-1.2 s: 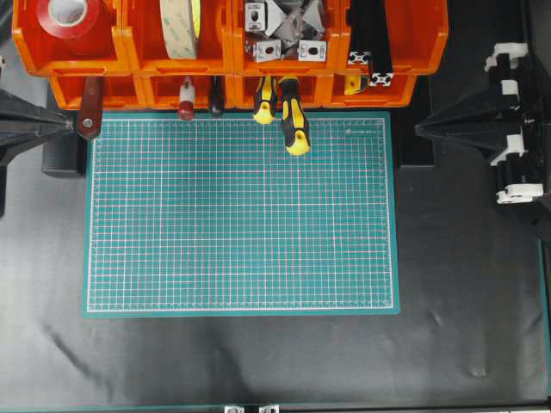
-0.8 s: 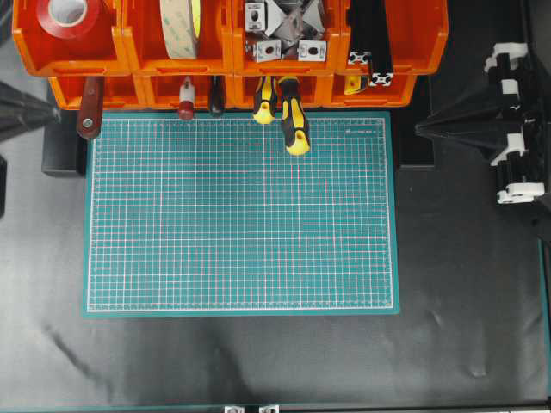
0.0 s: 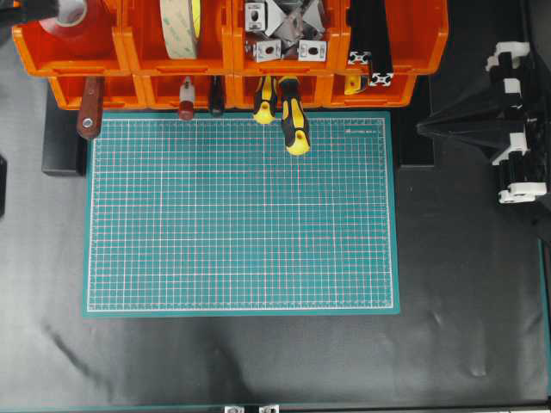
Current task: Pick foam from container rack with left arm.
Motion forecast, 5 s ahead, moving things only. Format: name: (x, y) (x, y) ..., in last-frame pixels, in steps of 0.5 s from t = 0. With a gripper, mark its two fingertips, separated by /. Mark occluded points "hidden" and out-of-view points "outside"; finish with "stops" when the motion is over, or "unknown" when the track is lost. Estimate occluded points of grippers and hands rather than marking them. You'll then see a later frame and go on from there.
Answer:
black foam tape roll: (181, 19) (181, 19) (181, 19) (184, 19) (188, 8) (196, 74) (204, 141) (212, 208) (213, 211) (223, 224) (231, 234)
robot's left gripper: (68, 8)/(69, 9) (88, 1)/outside (159, 1)/outside (186, 6)/outside outside (209, 79)/(212, 99) (217, 243)/(214, 266) (216, 249)/(214, 269) (215, 249)/(213, 269) (210, 219)/(200, 281) (208, 214)/(198, 277)

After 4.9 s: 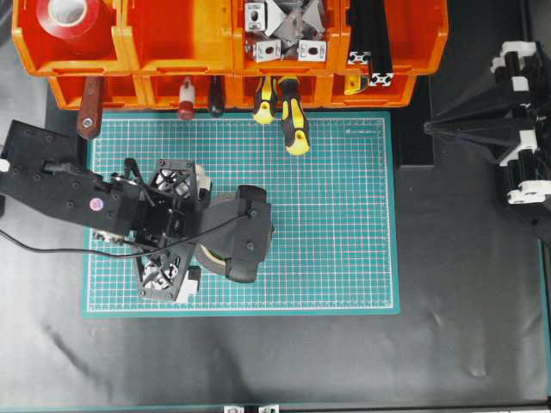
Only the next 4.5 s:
robot's left gripper: (208, 214)/(198, 276) (190, 206)/(175, 276) (133, 187)/(110, 261) (62, 163)/(35, 239) (54, 158)/(27, 233) (55, 154)/(29, 229) (57, 150)/(33, 225) stops
robot's right gripper: (437, 111)/(436, 100) (437, 111)/(436, 100) (437, 111)/(436, 100) (437, 111)/(436, 100) (437, 113)/(436, 101) (437, 113)/(436, 102) (437, 113)/(436, 102) (437, 114)/(436, 103) (440, 117)/(439, 106) (436, 127)/(435, 117)

